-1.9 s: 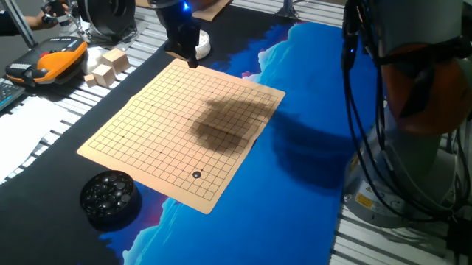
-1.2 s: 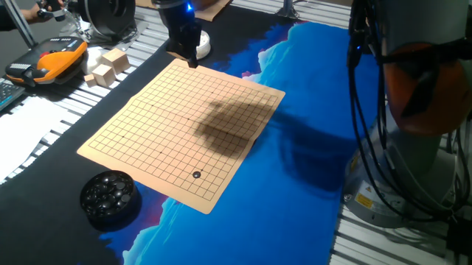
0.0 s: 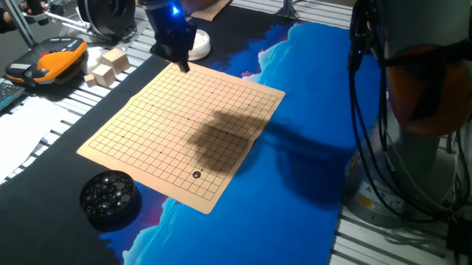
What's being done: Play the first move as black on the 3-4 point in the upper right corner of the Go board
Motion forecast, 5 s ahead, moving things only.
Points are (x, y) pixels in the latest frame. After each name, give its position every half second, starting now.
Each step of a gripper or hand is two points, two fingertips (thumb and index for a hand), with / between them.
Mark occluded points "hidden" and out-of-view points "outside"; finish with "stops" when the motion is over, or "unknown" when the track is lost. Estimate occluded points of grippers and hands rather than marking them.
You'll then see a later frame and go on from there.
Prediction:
human hand: (26, 13)/(34, 18) (28, 7)/(35, 13) (33, 2)/(40, 6) (35, 2)/(42, 6) (36, 2)/(43, 6) (31, 5)/(38, 10) (26, 6)/(33, 12) outside outside outside outside
gripper: (185, 71)/(185, 71) (179, 79)/(179, 79) (179, 79)/(179, 79) (179, 79)/(179, 79) (168, 89)/(168, 89) (156, 105)/(156, 105) (143, 119)/(143, 119) (139, 124)/(139, 124) (139, 124)/(139, 124) (127, 134)/(127, 134) (109, 155)/(114, 153)

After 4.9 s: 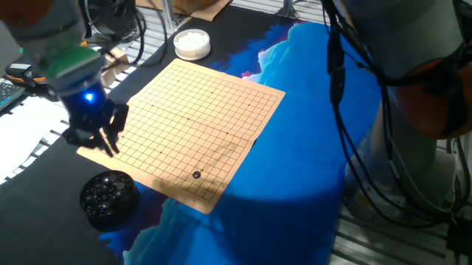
human hand: outside outside outside outside outside (26, 7)/(32, 11) (29, 9)/(36, 15) (32, 10)/(39, 18) stops
gripper: (111, 152)/(115, 150) (100, 168)/(113, 161) (98, 179)/(111, 172) (102, 185)/(115, 179) (103, 190)/(116, 184) (106, 192)/(118, 186) (107, 193)/(119, 186) (110, 194)/(121, 188) stops

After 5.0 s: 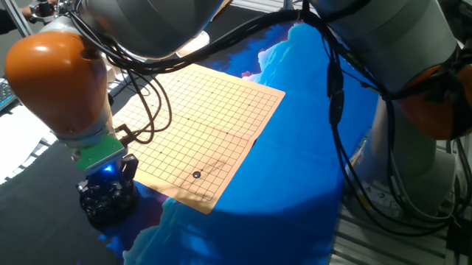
human hand: (32, 10)/(40, 18) (32, 10)/(39, 18) (32, 10)/(39, 18) (32, 10)/(39, 18) (30, 9)/(37, 16) (26, 6)/(32, 12) stops

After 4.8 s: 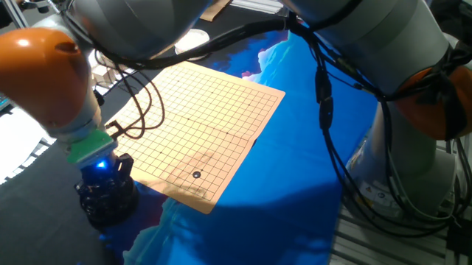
black Go stone: (117, 194) (117, 194) (117, 194) (117, 194) (117, 194) (117, 190) (117, 182) (118, 178) stops
gripper: (112, 194)/(119, 190) (114, 189)/(117, 186) (114, 191)/(117, 189) (110, 196)/(121, 189) (113, 196)/(118, 193) (113, 192)/(117, 190) (114, 186)/(117, 184) (115, 181)/(118, 179) stops

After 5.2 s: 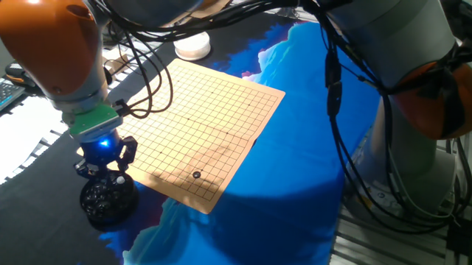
gripper: (111, 182)/(122, 176) (110, 182)/(122, 176) (114, 180)/(119, 177) (117, 179)/(117, 179) (117, 179)/(117, 179) (111, 182)/(114, 181) (96, 189)/(109, 185) (98, 193)/(111, 188) (98, 195)/(111, 191) (102, 195)/(108, 193) (101, 198)/(106, 197)

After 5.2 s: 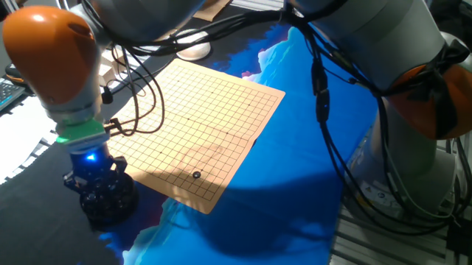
gripper: (99, 198)/(107, 195) (95, 202)/(108, 197) (95, 205)/(108, 201) (95, 208)/(108, 204) (96, 206)/(108, 202) (101, 201)/(105, 200) (98, 189)/(103, 187) (92, 184)/(99, 182) (83, 187)/(105, 179) (81, 188)/(102, 179) (87, 186)/(100, 181)

